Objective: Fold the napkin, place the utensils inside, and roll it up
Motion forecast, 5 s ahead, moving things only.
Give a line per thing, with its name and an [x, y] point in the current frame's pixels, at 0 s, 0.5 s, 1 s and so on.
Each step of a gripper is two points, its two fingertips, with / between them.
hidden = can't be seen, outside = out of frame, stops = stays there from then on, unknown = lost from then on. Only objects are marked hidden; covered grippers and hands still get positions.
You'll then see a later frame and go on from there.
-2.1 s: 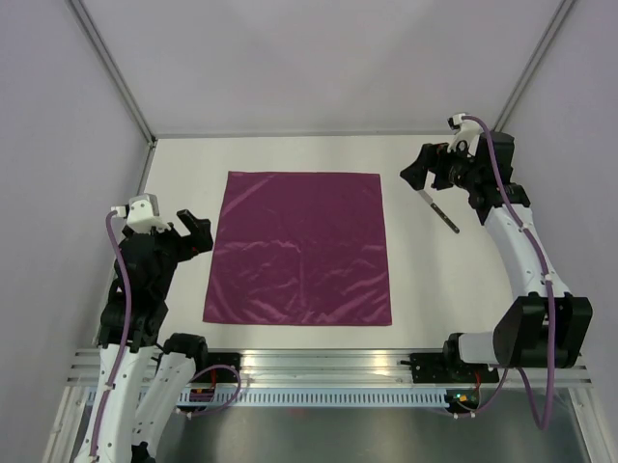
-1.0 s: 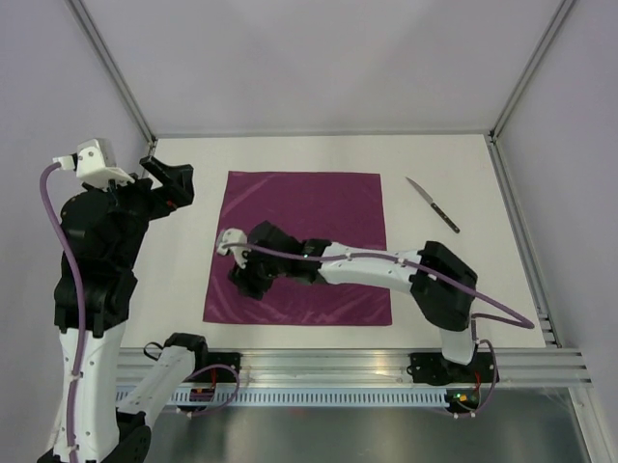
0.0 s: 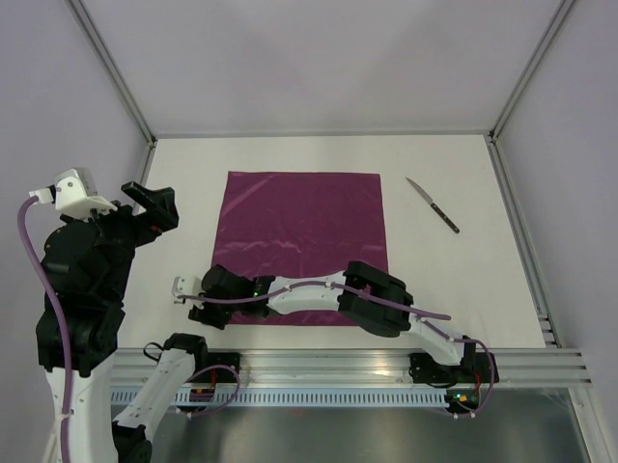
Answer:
robot's left gripper: [132, 203]/[169, 187] [136, 205]/[173, 190] [139, 207]/[176, 192] [139, 207]/[176, 192] [139, 207]/[176, 192] [140, 207]/[176, 191] [142, 208]/[178, 192] stops
robot's right gripper: [203, 321]/[206, 305] [205, 322]/[208, 306] [205, 315]/[205, 311] [205, 311]/[205, 311] [201, 303]/[201, 301] [196, 315]/[199, 300] [201, 319]/[204, 303] [201, 315]/[205, 299] [203, 307]/[203, 306] [204, 305]/[204, 305] [198, 293]/[198, 293]

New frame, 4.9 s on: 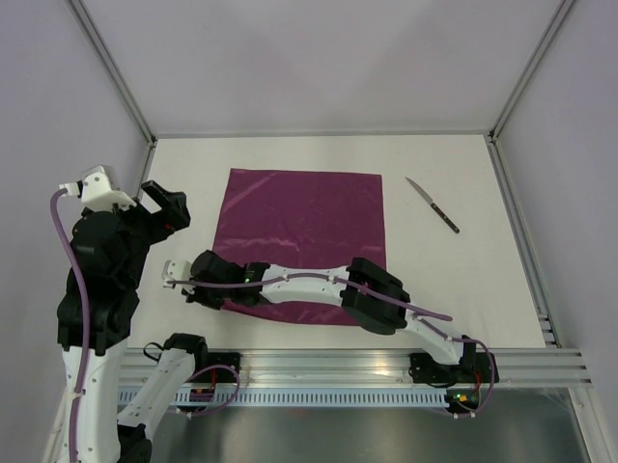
purple cloth napkin: [300, 248] [304, 244] [310, 240] [317, 234] [324, 228] [330, 223] [333, 221] stops
robot's left gripper: [146, 207]/[182, 192] [149, 208]/[185, 194] [157, 207]/[192, 194] [164, 204]/[200, 194] [176, 202]/[210, 195] [179, 203]/[213, 196] stops
robot's right gripper: [199, 296]/[199, 296] [213, 265]/[213, 265] [256, 233]/[256, 233] [297, 201]/[297, 201] [328, 188]/[328, 188] [352, 177]/[352, 177] [366, 171]/[366, 171] [375, 169]/[375, 169] [378, 168]/[378, 168] [381, 173]/[381, 173] [378, 167]/[393, 160]

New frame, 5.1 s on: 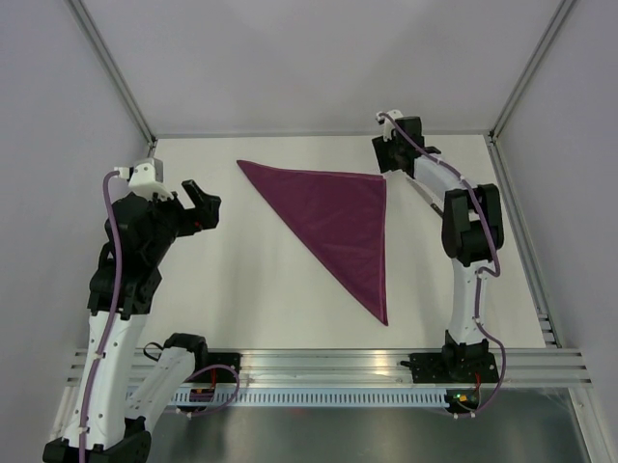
black-handled knife: [433, 205] [433, 205] [433, 205] [432, 205] [424, 203] [388, 199] [323, 214] [304, 219] [300, 226] [299, 227] [300, 233]
robot's left gripper: [183, 203]/[217, 197] [192, 208]/[224, 204] [197, 211]/[229, 208] stops
robot's right gripper: [382, 163]/[398, 157] [436, 191]/[450, 187] [434, 213]/[446, 208] [439, 215]/[443, 213] [440, 219]/[440, 219] [398, 201]/[398, 201] [333, 225]/[333, 225] [314, 228]/[314, 228] [310, 234]/[310, 234] [310, 235]/[310, 235] [310, 239]/[310, 239]

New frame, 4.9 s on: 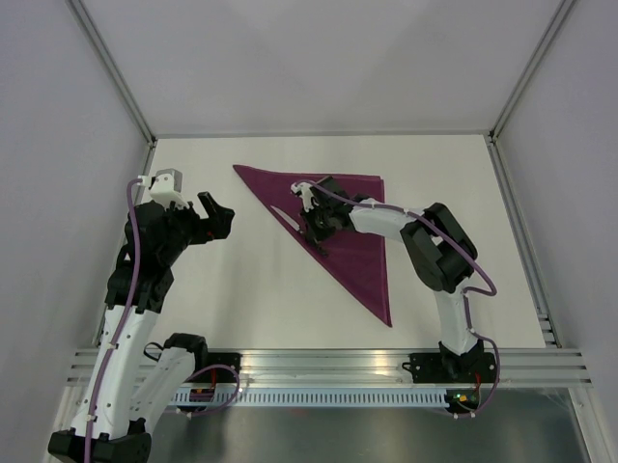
purple cloth napkin: [336, 222] [336, 231] [336, 232] [336, 232] [338, 234] [341, 237] [342, 238] stops
black-handled knife: [299, 231] [300, 242] [300, 243] [301, 244] [304, 247] [307, 250] [309, 251] stops
robot's left gripper: [200, 214]/[231, 211] [200, 214]/[231, 211] [200, 214]/[231, 211] [200, 214]/[231, 211] [200, 214]/[231, 211] [200, 214]/[231, 211] [200, 214]/[231, 211] [200, 214]/[231, 211] [200, 214]/[231, 211] [201, 204]/[232, 200] [244, 208]/[270, 210]
robot's right gripper: [310, 239]/[310, 239] [313, 250]/[313, 250] [313, 251]/[313, 251] [313, 252]/[313, 252] [314, 253]/[314, 253] [318, 256]/[318, 256] [321, 258]/[321, 258] [321, 259]/[321, 259] [322, 260]/[322, 260] [320, 246]/[328, 240] [341, 230]/[349, 225]

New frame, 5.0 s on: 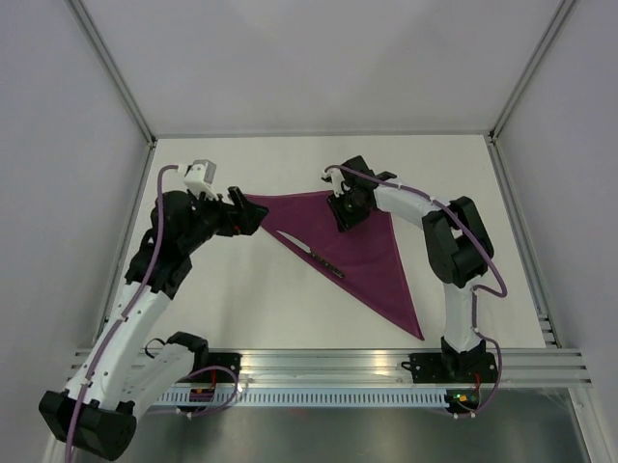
purple cloth napkin: [346, 240] [345, 237] [342, 234] [342, 233] [342, 233] [342, 233] [342, 233] [340, 231] [335, 226] [331, 222] [328, 221]
robot's left gripper: [239, 207]/[266, 208] [281, 230]/[307, 238] [318, 247]/[342, 262] [383, 277]/[398, 303] [405, 300]/[413, 327] [416, 307]/[422, 329] [421, 311]/[421, 312] [419, 292]/[419, 292] [353, 241]/[353, 241] [315, 230]/[315, 230] [299, 234]/[299, 234]
robot's right gripper: [341, 229]/[349, 224] [335, 219]/[343, 214] [341, 197]/[350, 194] [444, 154]/[458, 153] [441, 178]/[454, 179] [440, 182]/[452, 183] [440, 184]/[451, 184] [439, 184]/[450, 184] [437, 185]/[448, 186] [426, 184]/[437, 184] [414, 187]/[425, 186]

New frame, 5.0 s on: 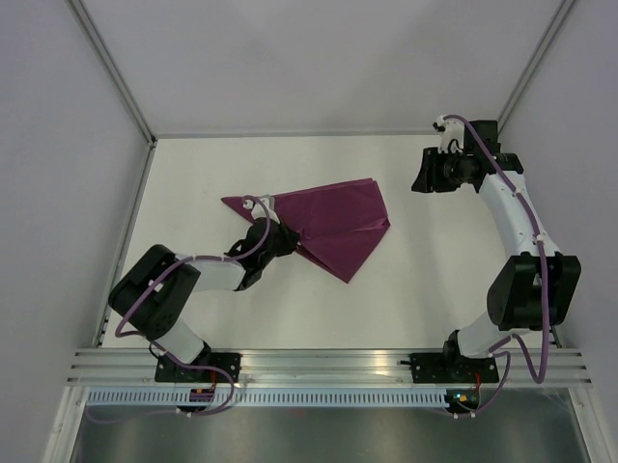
robot's left gripper: [298, 234]/[298, 234] [291, 235]/[291, 235] [287, 232]/[287, 232] [285, 232]/[287, 231] [260, 217]/[271, 211] [223, 217]/[231, 207] [225, 214]/[233, 204] [230, 206]/[231, 205] [239, 191]/[239, 191] [296, 202]/[296, 202] [323, 241]/[323, 241]
robot's right gripper: [414, 187]/[424, 186] [412, 188]/[423, 187] [408, 191]/[418, 190] [408, 193]/[418, 191] [408, 194]/[418, 192] [405, 194]/[415, 192] [403, 196]/[412, 194] [402, 195]/[411, 193] [402, 195]/[411, 193] [399, 206]/[408, 203] [397, 213]/[406, 210]

